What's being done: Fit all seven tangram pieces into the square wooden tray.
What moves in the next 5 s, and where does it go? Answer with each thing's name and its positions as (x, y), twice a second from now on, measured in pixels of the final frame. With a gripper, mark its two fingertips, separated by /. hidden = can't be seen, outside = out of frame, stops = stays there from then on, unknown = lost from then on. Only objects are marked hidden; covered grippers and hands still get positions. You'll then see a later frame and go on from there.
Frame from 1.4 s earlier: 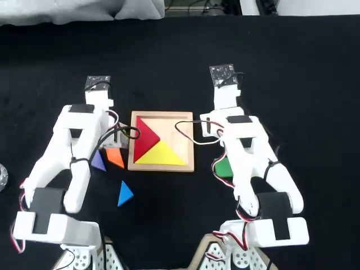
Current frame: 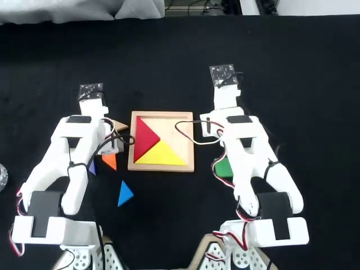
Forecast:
orange parallelogram piece: (109, 154) (110, 153) (110, 152) (129, 149) (174, 144) (182, 146) stops
left gripper: (101, 150)/(116, 150) (102, 149)/(117, 149) (103, 148)/(118, 148) (121, 145)/(136, 145) (166, 141)/(181, 140) (174, 143)/(189, 142) (169, 138)/(185, 135) (167, 137)/(183, 133) (171, 141)/(183, 138) (111, 143)/(125, 146) (53, 146)/(68, 153)
right gripper: (220, 137)/(228, 136) (223, 137)/(230, 136) (226, 136)/(233, 136) (231, 135)/(238, 135) (240, 133)/(247, 134) stops

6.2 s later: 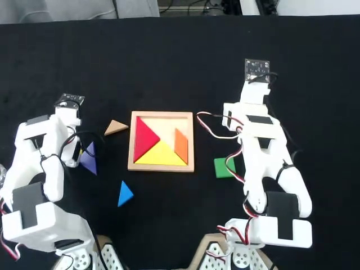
purple triangle piece: (89, 159) (89, 160) hidden hidden hidden hidden (53, 150) (53, 150) hidden hidden hidden
left gripper: (70, 157)/(80, 159) (86, 152)/(102, 155) (100, 163)/(107, 166) (81, 157)/(89, 159) (63, 151)/(72, 153) (52, 147)/(62, 148) (49, 139)/(60, 138) (56, 148)/(67, 147) (59, 161)/(70, 165) (51, 176)/(62, 182) (42, 180)/(54, 179)

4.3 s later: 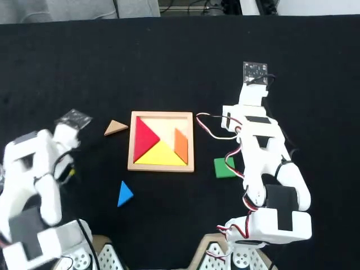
left gripper: (56, 172)/(69, 181) (43, 182)/(53, 184) (40, 177)/(56, 172) (41, 174)/(59, 165) (44, 171)/(61, 161) (44, 170)/(62, 161) (45, 168)/(63, 161) (44, 169)/(68, 164) stops

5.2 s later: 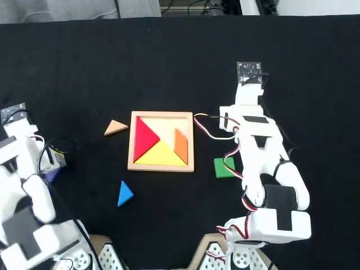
left gripper: (42, 170)/(65, 164) (40, 168)/(71, 160) (42, 169)/(73, 161) (43, 169)/(73, 161) (42, 170)/(70, 164) (41, 171)/(65, 167) (42, 170)/(68, 161) (44, 168)/(69, 157) (45, 167)/(68, 156) (45, 166)/(66, 156) (54, 163)/(73, 153)

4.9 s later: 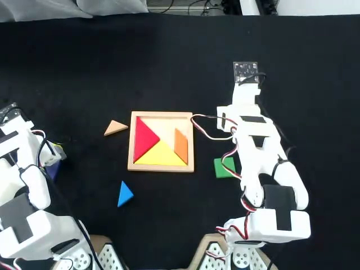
purple triangle piece: (51, 168) hidden hidden hidden hidden (182, 121) stops
left gripper: (46, 166)/(65, 156) (87, 150)/(106, 140) (128, 135)/(147, 124) (162, 122)/(181, 111) (169, 122)/(187, 110) (174, 121)/(192, 109) (173, 120)/(193, 109) (150, 113)/(178, 99) (84, 125)/(115, 110) (63, 143)/(89, 123) (61, 145)/(85, 121)
right gripper: (235, 134)/(242, 134) (240, 134)/(247, 134) (245, 133)/(252, 134) (250, 132)/(257, 133) (251, 132)/(259, 133) (253, 132)/(260, 133) (253, 132)/(260, 133) (251, 132)/(258, 133) (222, 121)/(229, 121) (195, 118)/(202, 117) (189, 122)/(196, 120)

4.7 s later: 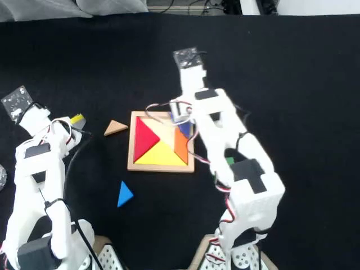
left gripper: (61, 145)/(85, 121) (61, 145)/(85, 121) (61, 145)/(85, 121) (61, 145)/(85, 121) (61, 145)/(85, 121) (61, 145)/(85, 121) (61, 145)/(85, 121) (65, 148)/(91, 129) (74, 156)/(101, 153) (81, 156)/(109, 162) (87, 150)/(115, 155)
right gripper: (189, 121)/(196, 119) (190, 123)/(197, 121) (191, 125)/(197, 123) (189, 127)/(196, 125) (181, 129)/(187, 126) (172, 130)/(178, 128) (172, 130)/(178, 128) (188, 134)/(195, 131) (220, 135)/(227, 134) (232, 137)/(240, 136) (230, 139)/(237, 139)

